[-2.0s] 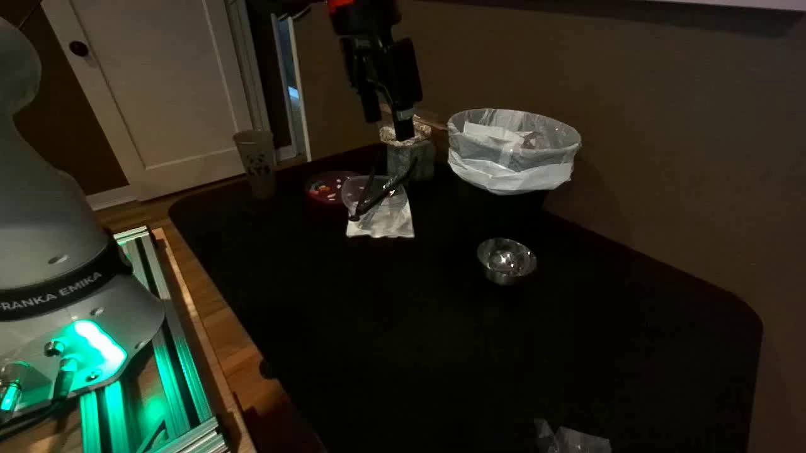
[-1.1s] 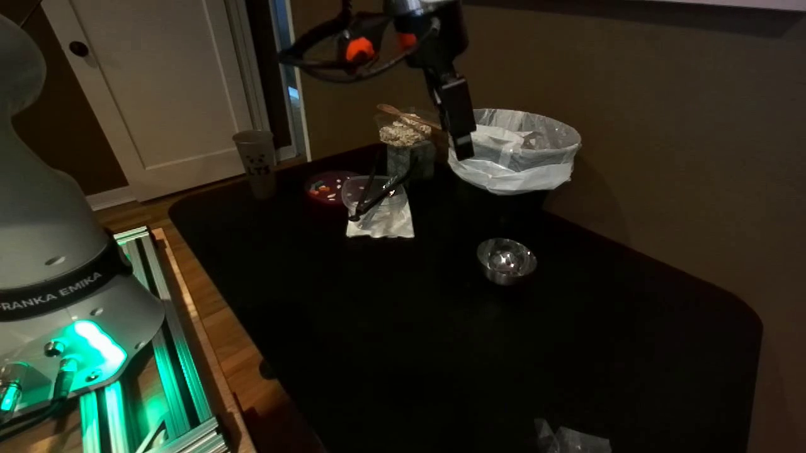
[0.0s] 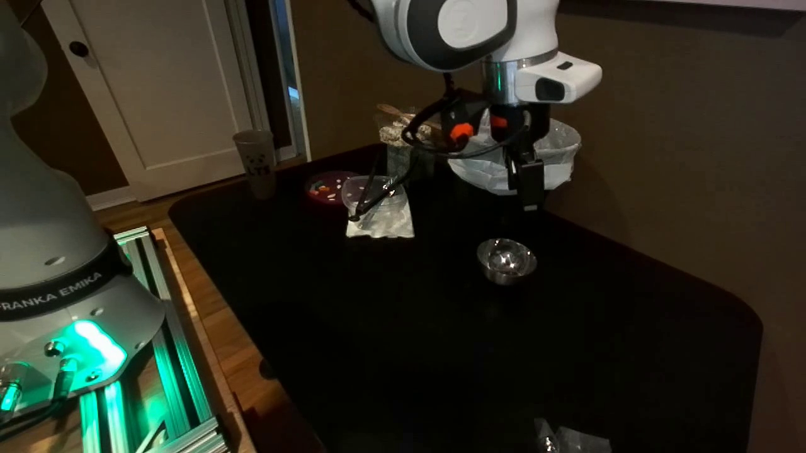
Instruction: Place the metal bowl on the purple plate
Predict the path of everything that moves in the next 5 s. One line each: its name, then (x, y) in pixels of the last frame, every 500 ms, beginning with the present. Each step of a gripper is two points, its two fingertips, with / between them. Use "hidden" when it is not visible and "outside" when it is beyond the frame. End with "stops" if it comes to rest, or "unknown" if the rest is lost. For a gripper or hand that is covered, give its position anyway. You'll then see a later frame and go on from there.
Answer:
gripper: (528, 218)/(514, 189) (517, 265)/(500, 230) (511, 270)/(494, 233) (512, 281)/(510, 238) (518, 291)/(515, 250) (523, 297)/(519, 259) (524, 298)/(521, 267) (521, 295)/(519, 271) (521, 286)/(520, 282) (523, 286)/(523, 285) (529, 292)/(527, 276)

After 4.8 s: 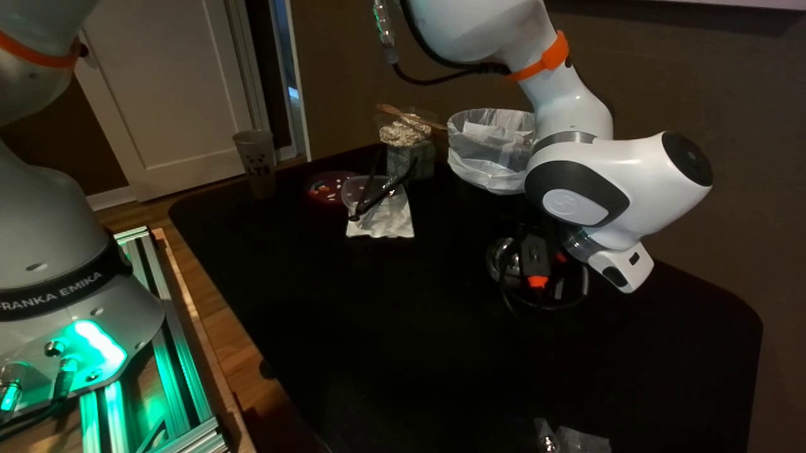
small metal bowl: (515, 260) (514, 259) (511, 260) (508, 260) (482, 263) (455, 265) (366, 226) (321, 203) (316, 198) (306, 178) (302, 155)
gripper: (526, 288)/(525, 282) (527, 298)/(522, 268) (515, 298)/(508, 269) (507, 289)/(505, 283) (515, 306)/(514, 305) (479, 302)/(478, 301) (379, 253)/(379, 252) (335, 221)/(335, 220) (334, 217)/(333, 216) (329, 191)/(329, 191) (316, 161)/(315, 161)

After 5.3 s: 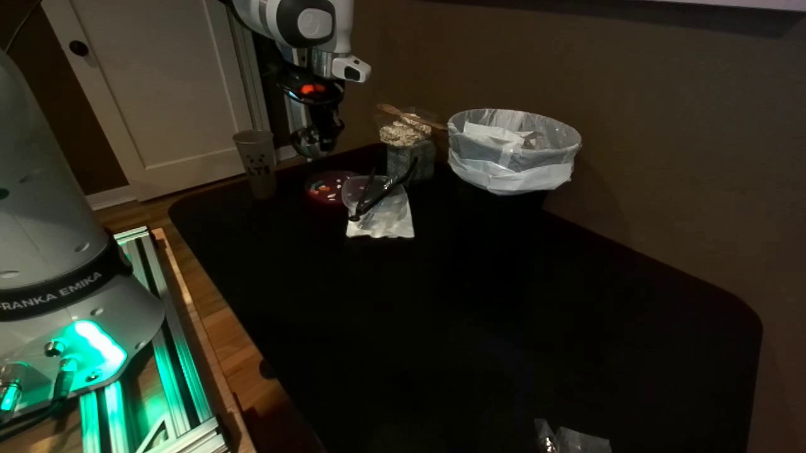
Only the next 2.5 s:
small metal bowl: (311, 142) (319, 148) (324, 157) (329, 167) (334, 176) (335, 178)
gripper: (325, 150)/(325, 150) (333, 157)/(333, 156) (338, 168)/(337, 167) (348, 180)/(347, 180) (348, 186)/(346, 184) (344, 179)/(329, 170)

